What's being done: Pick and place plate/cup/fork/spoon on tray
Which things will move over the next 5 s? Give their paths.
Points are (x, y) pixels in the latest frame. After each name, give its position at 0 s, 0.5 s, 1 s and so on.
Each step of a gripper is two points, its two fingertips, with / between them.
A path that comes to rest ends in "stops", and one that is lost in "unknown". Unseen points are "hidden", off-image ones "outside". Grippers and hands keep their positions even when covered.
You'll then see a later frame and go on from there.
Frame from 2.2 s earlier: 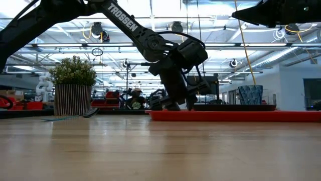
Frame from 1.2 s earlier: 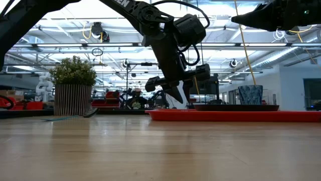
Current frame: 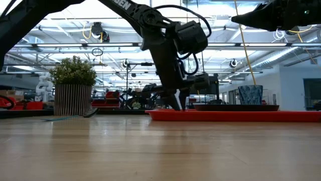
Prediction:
spoon with blue handle: (74, 116) (74, 116) (74, 116) (74, 116) (74, 116) (74, 116) (74, 116) (84, 116) (85, 116) (98, 110) (147, 71)
robot's left gripper: (181, 113)/(185, 113) (182, 115)/(186, 114) (174, 91)/(178, 91) (117, 75)/(121, 76) (86, 92)/(98, 99) (80, 100)/(93, 106) (79, 119)/(88, 122) (88, 123)/(90, 124) (92, 121)/(92, 121) (104, 112)/(104, 112) (153, 71)/(153, 71)
robot's right gripper: (239, 21)/(236, 20) (239, 21)/(236, 20) (239, 24)/(236, 22) (239, 26)/(236, 25) (242, 24)/(237, 28) (247, 32)/(240, 37) (247, 36)/(240, 41) (248, 37)/(240, 43) (250, 36)/(241, 42) (250, 36)/(241, 42) (250, 44)/(242, 47)

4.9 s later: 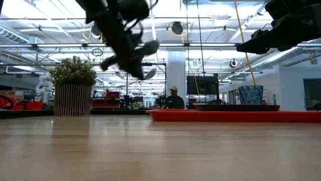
spoon with blue handle: (141, 78) (168, 45) (173, 67) (178, 88) (176, 98) (174, 105) (175, 109) stops
robot's left gripper: (144, 81)/(144, 81) (171, 46)/(171, 46) (190, 59)/(190, 59) (185, 94)/(186, 94) (179, 105)/(180, 105) (177, 111)/(178, 110) (177, 114)/(179, 114) (173, 102)/(180, 101) (161, 43)/(168, 42) (150, 45)/(156, 45) (135, 56)/(136, 56)
robot's right gripper: (250, 44)/(242, 47) (251, 45)/(242, 46) (255, 56)/(245, 54) (256, 58)/(246, 57) (256, 58)/(246, 57) (256, 58)/(246, 57) (257, 58)/(246, 57) (258, 62)/(248, 61) (249, 34)/(241, 40) (253, 25)/(245, 29) (257, 30)/(257, 30)

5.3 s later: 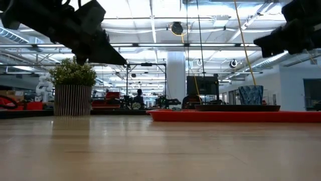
robot's left gripper: (127, 61)/(127, 61) (120, 58)/(121, 57) (109, 48)/(109, 47) (94, 40)/(94, 40) (96, 38)/(96, 38) (98, 44)/(98, 44) (99, 46)/(99, 46) (97, 42)/(97, 42) (91, 40)/(91, 40) (78, 34)/(78, 34) (77, 47)/(76, 46)
robot's right gripper: (257, 40)/(257, 40) (263, 38)/(263, 38) (269, 25)/(269, 25) (266, 32)/(266, 32) (265, 40)/(265, 40) (260, 47)/(260, 47) (257, 50)/(257, 50) stops

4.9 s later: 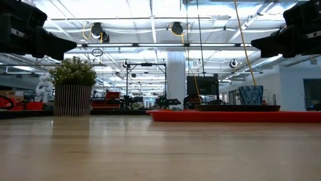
robot's left gripper: (76, 45)/(76, 45) (74, 45)/(74, 45) (71, 40)/(71, 40) (75, 44)/(74, 44) stops

